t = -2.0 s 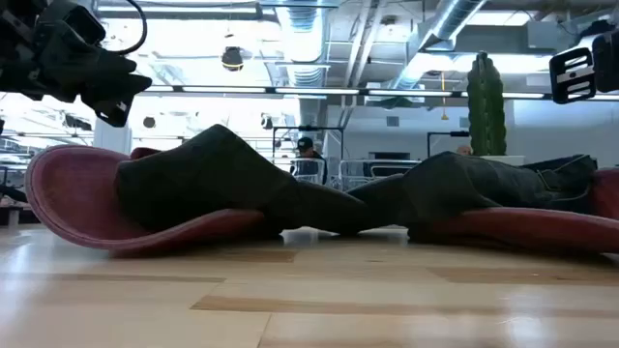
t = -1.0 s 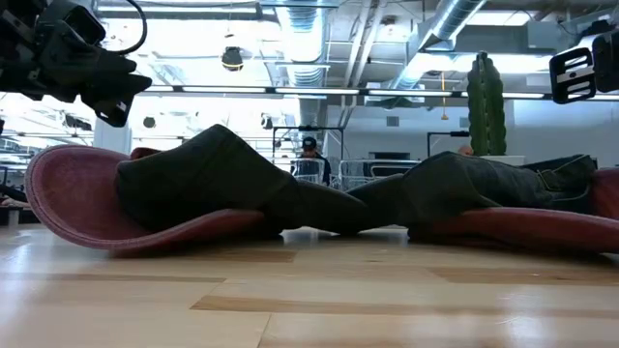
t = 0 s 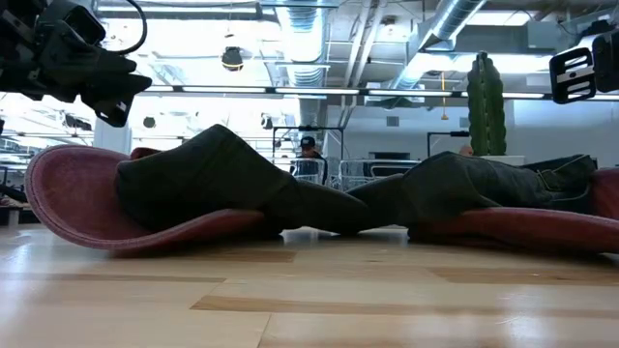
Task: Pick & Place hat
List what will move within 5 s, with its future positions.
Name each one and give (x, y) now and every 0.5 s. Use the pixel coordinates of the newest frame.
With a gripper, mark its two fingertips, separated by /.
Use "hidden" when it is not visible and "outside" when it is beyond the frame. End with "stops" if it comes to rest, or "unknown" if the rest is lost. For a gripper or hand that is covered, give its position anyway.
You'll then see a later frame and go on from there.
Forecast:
robot's left gripper: (150, 84)/(136, 71) (150, 84)/(136, 71) (150, 84)/(136, 71) (150, 84)/(136, 72) (150, 84)/(136, 72) (150, 84)/(136, 72) (150, 84)/(136, 72) (150, 84)/(136, 72) (150, 84)/(136, 72) (152, 73)/(138, 61) (157, 25)/(139, 4)

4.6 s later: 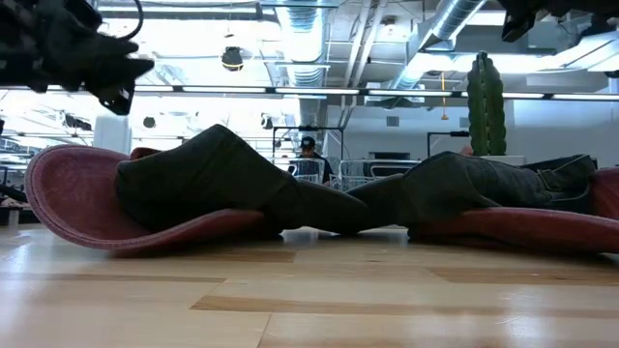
dark green baseball cap: (479, 189) (479, 189) (479, 189) (479, 189) (479, 189) (479, 189) (479, 189) (479, 189) (471, 185) (458, 165) (442, 131)
robot's left gripper: (154, 61)/(140, 46) (164, 27)/(147, 6) (220, 43)/(208, 22) (232, 46)/(221, 25) (236, 51)/(226, 31) (236, 51)/(227, 32) (236, 51)/(227, 32) (236, 52)/(227, 32) (236, 52)/(227, 32) (236, 52)/(227, 32) (242, 55)/(236, 38)
robot's right gripper: outside outside/(468, 3) (489, 66)/(479, 75) (521, 129)/(515, 134) (483, 129)/(482, 132) (463, 164)/(461, 163) (460, 177)/(459, 175) (465, 181)/(463, 180) (464, 178)/(463, 178) (440, 136)/(440, 136) (429, 69)/(429, 69)

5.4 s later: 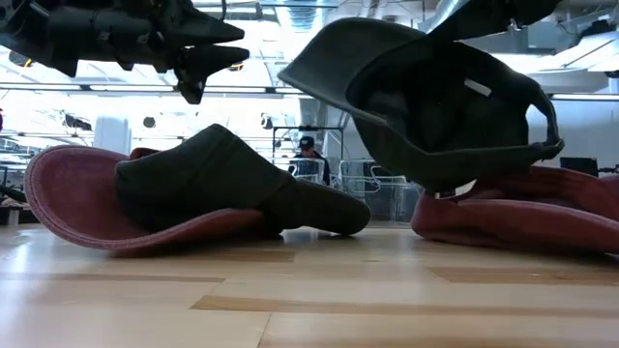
dark green baseball cap: (431, 104) (429, 105) (430, 106) (429, 108) (429, 110) (418, 102) (367, 96) (326, 73) (309, 41) (344, 19) (360, 18)
robot's left gripper: (249, 55)/(245, 39) (263, 66)/(262, 49) (297, 80)/(298, 65) (320, 92)/(322, 77) (324, 80)/(324, 79) (314, 64)/(314, 63) (276, 54)/(276, 53) (244, 19)/(244, 18) outside outside outside
robot's right gripper: (427, 41)/(427, 41) (426, 40)/(426, 40) (426, 41)/(426, 41) (424, 43)/(424, 43) (424, 45)/(424, 45) (423, 45)/(424, 45) (422, 44)/(424, 45) (421, 45)/(423, 46) (407, 58)/(415, 63) (402, 97)/(416, 101) (406, 120)/(418, 122)

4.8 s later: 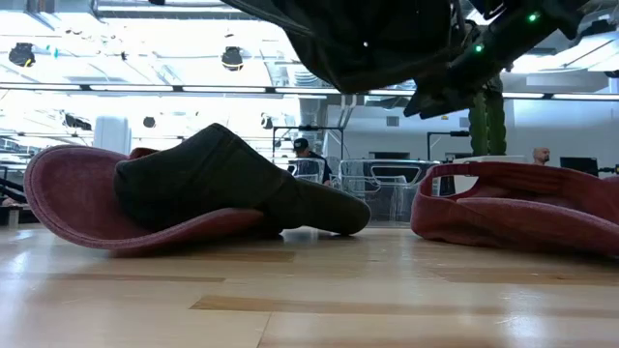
dark green baseball cap: (356, 12) (366, 27) (375, 34) (370, 37) (360, 37) (379, 15) (334, 21) (308, 24) (315, 19) (326, 22) (346, 33)
robot's left gripper: outside outside (306, 28)/(307, 26) (313, 10)/(313, 8) (311, 18)/(311, 15) outside outside outside outside (259, 9)/(259, 7) (287, 28)/(287, 26)
robot's right gripper: (404, 115)/(418, 117) (402, 118)/(414, 121) (393, 106)/(406, 111) (382, 127)/(397, 131) (392, 137)/(408, 139) (428, 125)/(445, 125) (426, 115)/(443, 117) (391, 56)/(403, 67) outside/(389, 6) (363, 53)/(372, 59) (382, 52)/(397, 52)

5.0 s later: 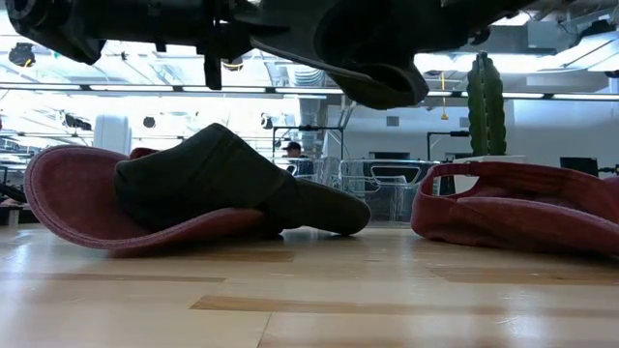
dark green baseball cap: (346, 33) (346, 35) (346, 36) (346, 40) (346, 43) (345, 46) (334, 57) (321, 70) (323, 57) (326, 44) (330, 25)
robot's left gripper: (287, 28)/(287, 26) (286, 27)/(287, 25) (286, 28)/(287, 25) (286, 28)/(287, 25) (286, 28)/(287, 25) (286, 28)/(286, 26) (278, 43)/(279, 41) (275, 49)/(277, 48) (275, 42)/(276, 40) (266, 8)/(267, 6) (264, 1)/outside
robot's right gripper: (382, 52)/(397, 52) (382, 48)/(395, 47) (384, 49)/(397, 48) (390, 38)/(401, 36) (397, 49)/(406, 44) (409, 39)/(416, 34) (411, 38)/(417, 30) (406, 27)/(408, 23) (406, 29)/(408, 25) (403, 42)/(408, 37) (400, 24)/(404, 26)

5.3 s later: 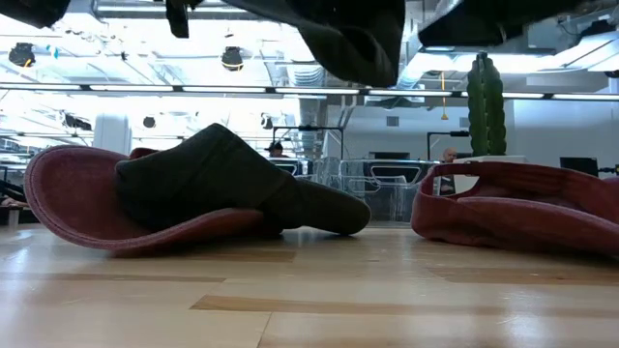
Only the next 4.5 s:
dark green baseball cap: (334, 7) (360, 0) (369, 0) (369, 0) (368, 0) (364, 1) stops
robot's right gripper: (420, 38)/(422, 42) (445, 21)/(440, 31) (447, 17)/(439, 31) (428, 20)/(417, 40) (411, 24)/(402, 42) (430, 32)/(417, 48) (441, 18)/(425, 36) (422, 14)/(410, 33) (410, 13)/(401, 32) (403, 14)/(399, 23)

